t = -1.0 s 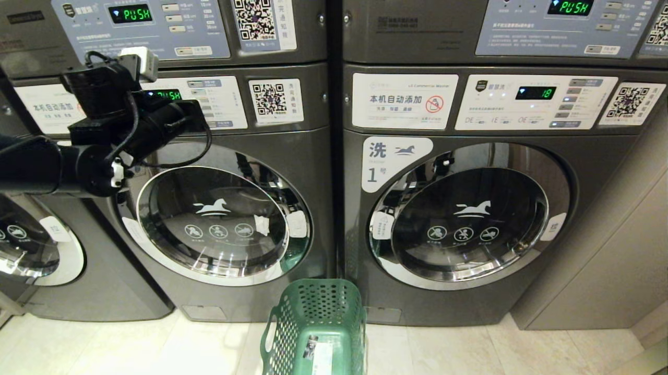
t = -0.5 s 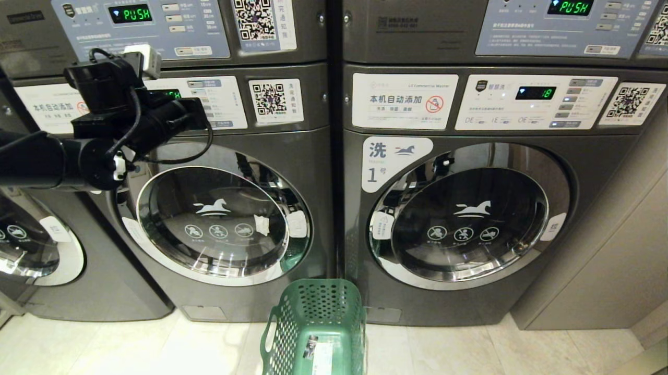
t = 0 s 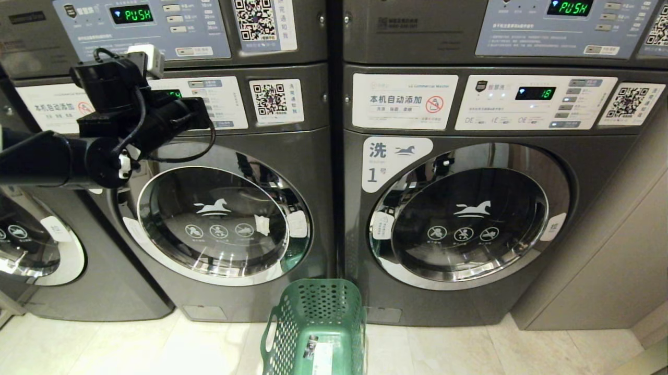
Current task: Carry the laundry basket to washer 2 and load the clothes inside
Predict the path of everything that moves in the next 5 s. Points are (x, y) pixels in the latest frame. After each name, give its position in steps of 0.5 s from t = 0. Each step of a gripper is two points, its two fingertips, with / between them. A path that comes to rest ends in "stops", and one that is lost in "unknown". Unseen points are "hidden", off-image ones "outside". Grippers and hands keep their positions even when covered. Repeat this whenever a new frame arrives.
robot's left gripper: (197, 104)/(198, 104) (198, 105)/(200, 105) (186, 112)/(188, 112) (192, 122)/(193, 122) (197, 116)/(198, 116) (201, 129)/(203, 129) (201, 128)/(203, 128) (208, 128)/(209, 128) (210, 125)/(212, 125) (211, 131)/(212, 131) (208, 132)/(209, 132)

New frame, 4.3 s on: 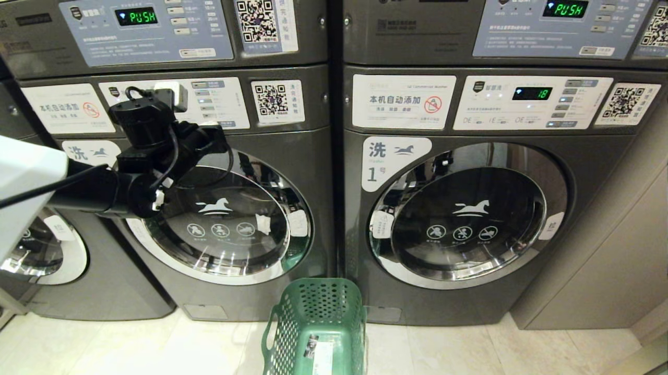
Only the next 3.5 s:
robot's left gripper: (211, 129)/(212, 129) (208, 133)/(210, 133) (206, 130)/(208, 130) (181, 127)/(183, 127) (64, 207)/(67, 207) outside outside outside

